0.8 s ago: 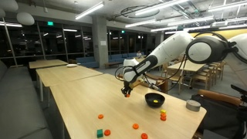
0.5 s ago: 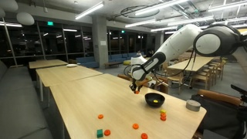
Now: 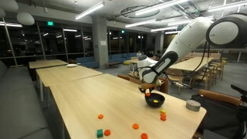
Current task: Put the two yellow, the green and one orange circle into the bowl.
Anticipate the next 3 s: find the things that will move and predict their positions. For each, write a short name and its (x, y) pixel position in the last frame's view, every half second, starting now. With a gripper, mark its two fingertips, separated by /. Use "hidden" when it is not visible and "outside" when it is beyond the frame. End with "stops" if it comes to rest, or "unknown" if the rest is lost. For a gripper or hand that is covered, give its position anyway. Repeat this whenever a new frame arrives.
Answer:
gripper: (150, 94)/(146, 95) (158, 98)/(151, 99) (158, 96)/(148, 97) (157, 90)/(147, 93) (159, 86)/(150, 89) (161, 84)/(152, 87) (169, 90)/(160, 93)

